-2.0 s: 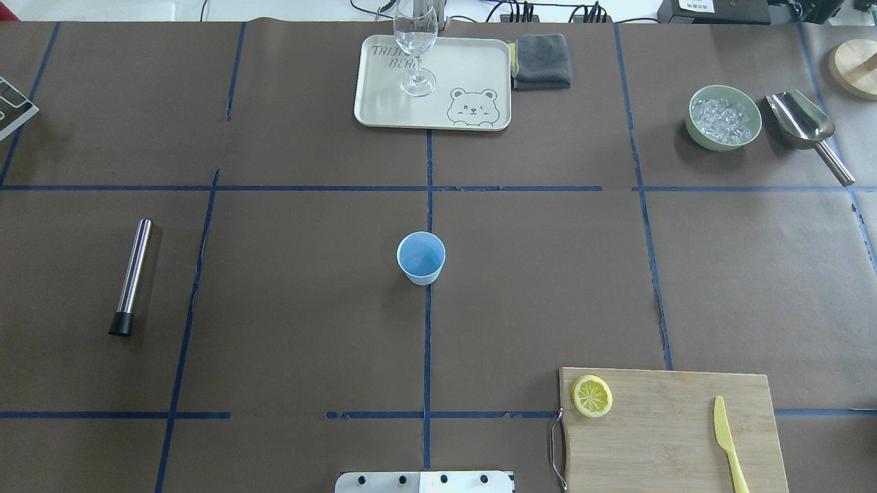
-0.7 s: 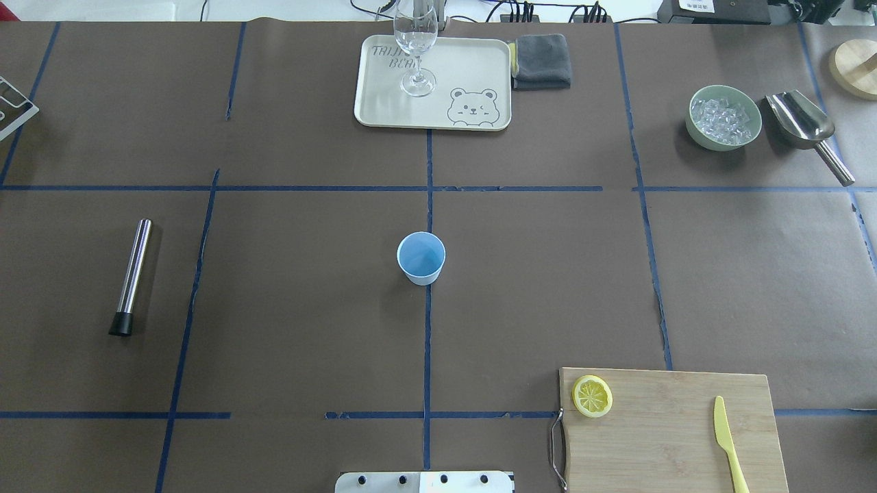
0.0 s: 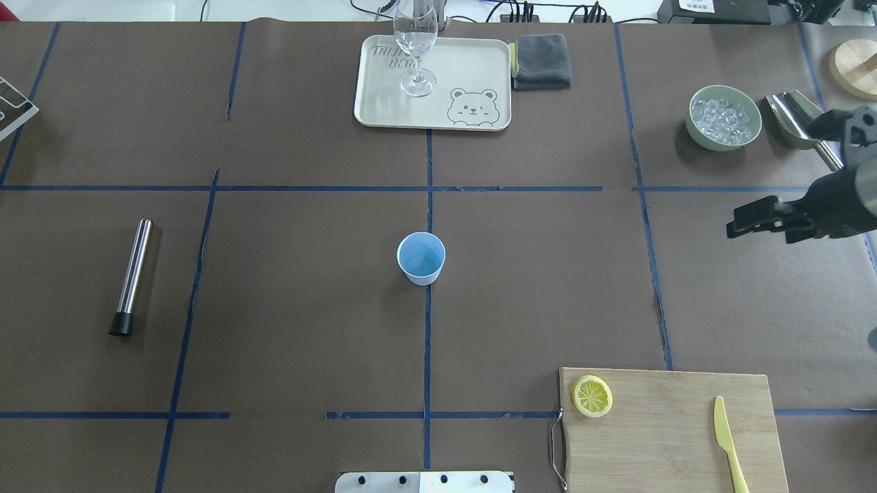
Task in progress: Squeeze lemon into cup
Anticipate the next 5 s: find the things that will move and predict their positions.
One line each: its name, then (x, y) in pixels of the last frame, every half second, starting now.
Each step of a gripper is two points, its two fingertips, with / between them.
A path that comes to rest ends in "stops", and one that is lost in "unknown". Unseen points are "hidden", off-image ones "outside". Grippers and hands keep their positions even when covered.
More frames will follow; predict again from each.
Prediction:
robot's right gripper: (727, 234)/(782, 239) (619, 333)/(675, 338) (575, 386)/(629, 387) (564, 393)/(617, 393) (565, 395)/(618, 394) (565, 396)/(618, 395) (567, 390)/(620, 389) (563, 388)/(616, 387) (560, 387)/(612, 387) (567, 386)/(601, 385) (571, 384)/(599, 384)

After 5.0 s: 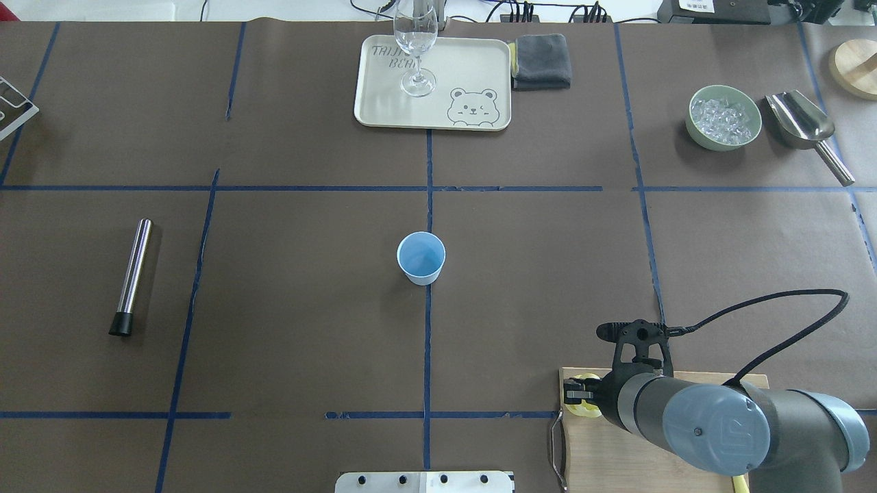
lemon slice: (589, 394) (595, 384) (604, 369) (542, 324) (479, 279) (425, 240) (414, 241) (418, 255) (420, 258) stops
robot's left gripper: outside outside outside outside outside outside outside outside outside outside outside/(33, 162)
robot's right gripper: (571, 384)/(599, 384) (581, 375)/(600, 375) (590, 359)/(606, 360) (586, 335)/(603, 338) (491, 273)/(510, 277) (418, 222)/(435, 226) (411, 230)/(427, 234) (415, 242)/(433, 246) (403, 240)/(443, 249) (405, 222)/(459, 235) (494, 151)/(554, 157)

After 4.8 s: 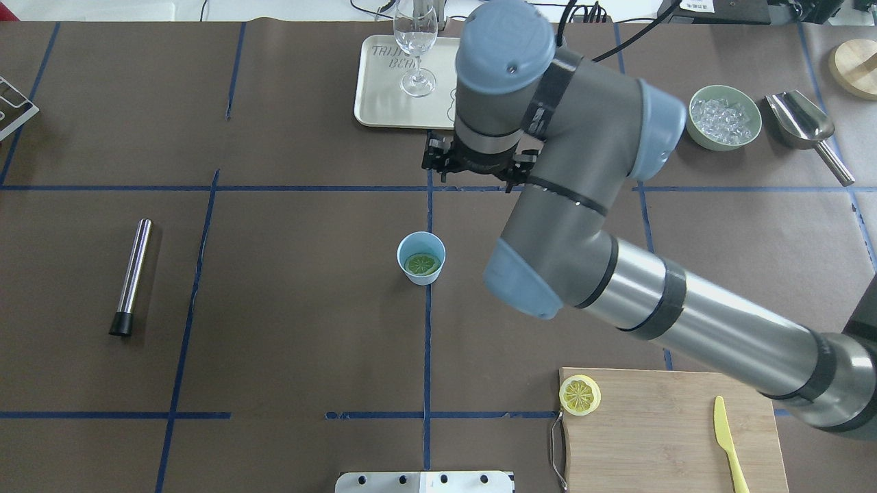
steel muddler with black tip: (132, 278) (132, 278) (132, 278) (132, 278) (132, 278) (130, 272) (126, 258) (122, 244) (132, 210) (182, 154) (243, 121)
robot's left gripper: outside (28, 170)/(86, 172) (74, 213)/(129, 217) (104, 246)/(153, 252) (108, 257)/(157, 264) (107, 261)/(155, 268) (124, 270)/(146, 273) (130, 259)/(146, 261) (133, 204)/(150, 208) (174, 132)/(192, 135) (242, 118)/(261, 117)
robot's right gripper: (452, 176)/(511, 185) (596, 124)/(657, 123) (708, 107)/(769, 101) (727, 99)/(788, 95) (728, 97)/(788, 92) (727, 96)/(788, 91) (727, 94)/(788, 89) (730, 92)/(791, 87) (742, 91)/(804, 88) (778, 104)/(841, 103) (800, 116)/(864, 117)

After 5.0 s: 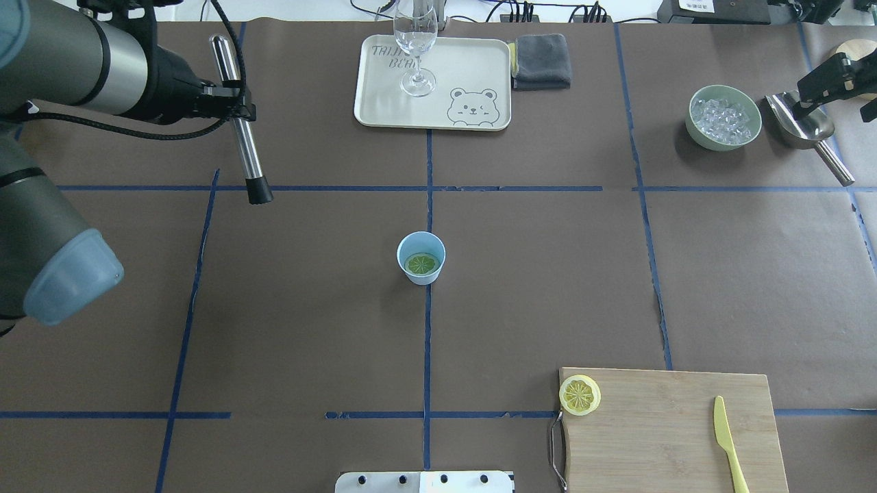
steel muddler with black tip: (240, 119) (303, 153) (367, 187) (411, 205) (423, 202) (415, 190) (415, 191) (415, 196) (417, 207) (417, 213) (404, 177)
robot's left gripper: (239, 117)/(257, 116) (316, 174)/(335, 174) (380, 201)/(399, 202) (409, 199)/(428, 202) (419, 197)/(437, 201) (410, 183)/(428, 186) (410, 183)/(428, 186) (410, 187)/(427, 190) (412, 201)/(428, 204) (413, 204)/(429, 207) (407, 181)/(424, 185)
robot's right gripper: (799, 116)/(863, 117) (858, 132)/outside outside outside outside outside outside outside outside stops

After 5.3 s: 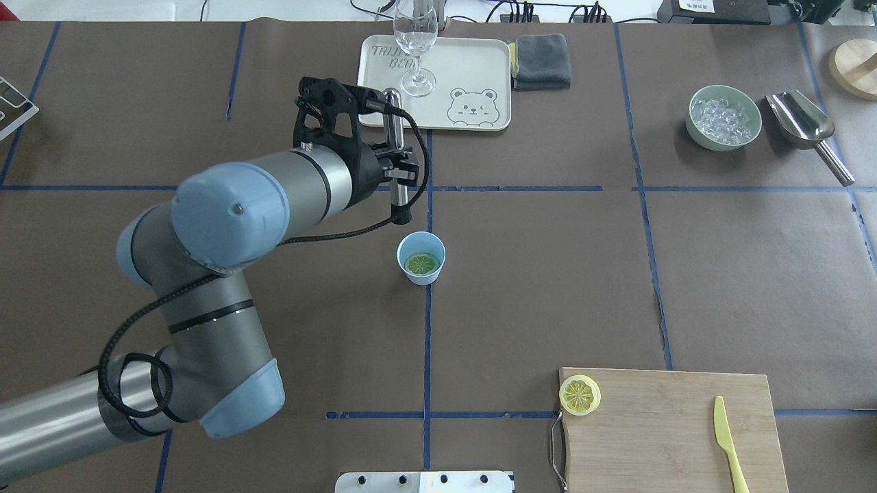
steel muddler with black tip: (396, 156) (337, 108) (233, 77) (147, 98) (103, 145) (78, 188) (54, 230) (70, 242) (86, 253) stops
robot's left gripper: (392, 150)/(410, 154) (339, 100)/(357, 105) (230, 74)/(246, 77) (141, 89)/(159, 92) (95, 149)/(114, 151) (54, 211)/(72, 212) (52, 223)/(70, 224) (69, 235)/(85, 237) (63, 240)/(97, 243) (59, 229)/(112, 234) (66, 156)/(121, 162)

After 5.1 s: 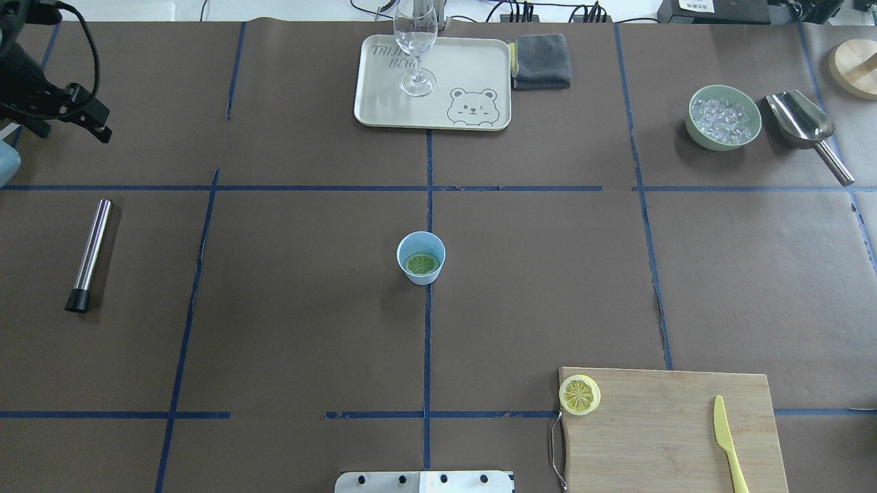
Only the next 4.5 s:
robot's left gripper: (49, 135)/(105, 141) outside outside outside outside outside stops

